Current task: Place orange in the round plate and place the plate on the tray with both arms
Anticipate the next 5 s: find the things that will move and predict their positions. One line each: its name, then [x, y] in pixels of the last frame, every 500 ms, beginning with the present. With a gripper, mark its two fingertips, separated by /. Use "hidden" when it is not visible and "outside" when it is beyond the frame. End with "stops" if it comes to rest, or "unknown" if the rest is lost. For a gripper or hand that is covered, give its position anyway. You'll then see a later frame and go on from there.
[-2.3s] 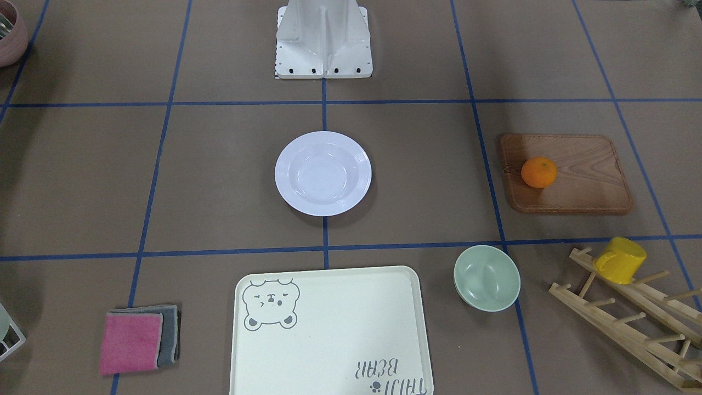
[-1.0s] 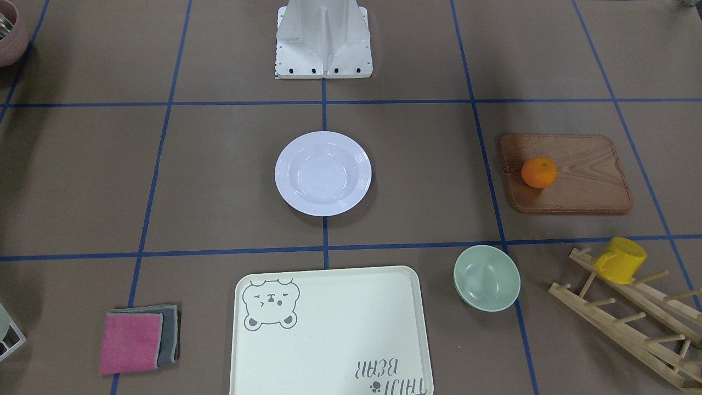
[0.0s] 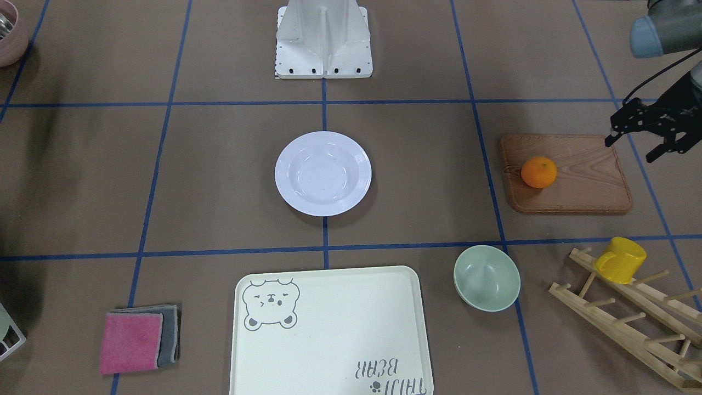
orange: [539, 172] [539, 172] [539, 172] [539, 172] [527, 170] [475, 158] [424, 157] [374, 167] [324, 176] [317, 178] [317, 178]
robot's left gripper: [646, 160]/[607, 145] [589, 175]/[551, 164] [562, 177]/[525, 167] [559, 179]/[522, 170] [551, 178]/[521, 171] [514, 164]/[482, 157] [413, 160]/[380, 157] [354, 171]/[321, 172] [334, 179]/[303, 181] [336, 181]/[298, 180] [397, 171]/[356, 165]
robot's right gripper: outside [22, 161]/outside [24, 161]/outside [24, 161]/outside [24, 161]/outside [26, 161]/outside [29, 163]/outside [36, 166]/outside [36, 166]/outside [37, 166]/outside [76, 168]/[36, 176]

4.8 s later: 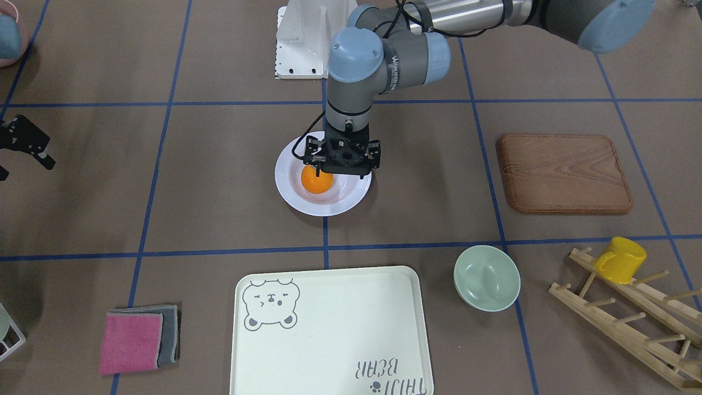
orange: [317, 178] [317, 178] [317, 178] [317, 178] [317, 178] [317, 178] [317, 178] [318, 179] [319, 181] [322, 195] [328, 236]
white round plate: [324, 173] [324, 173] [324, 173] [324, 173] [324, 173] [324, 173] [324, 173] [324, 174] [326, 175] [329, 188] [336, 230]
robot's left gripper: [359, 177]/[320, 174] [465, 157]/[423, 147] [613, 154]/[566, 137] outside outside outside outside stops
robot's right gripper: [51, 167]/[7, 178] [125, 161]/[89, 165] [210, 141]/[182, 142] [250, 119]/[227, 122] [270, 107]/[252, 110] [293, 123]/[278, 122] [303, 144]/[287, 142] [306, 156]/[295, 153] [306, 162]/[299, 160] stops

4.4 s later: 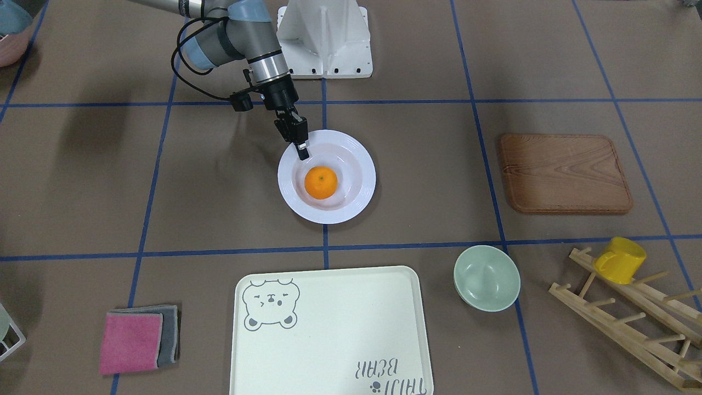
orange: [320, 183] [327, 225] [333, 266] [338, 307] [331, 338] [327, 357] [328, 354] stops
white round plate: [327, 177] [334, 218] [341, 260] [347, 300] [335, 323] [327, 338] stops
robot's right gripper: [305, 159]/[302, 158] [307, 155]/[305, 155] [313, 198]/[311, 198] [328, 265]/[327, 264] [312, 303]/[310, 300] [317, 304]/[313, 293] [315, 271]/[297, 254] [279, 217]/[243, 205] [166, 192]/[116, 190] [2, 175]/outside outside

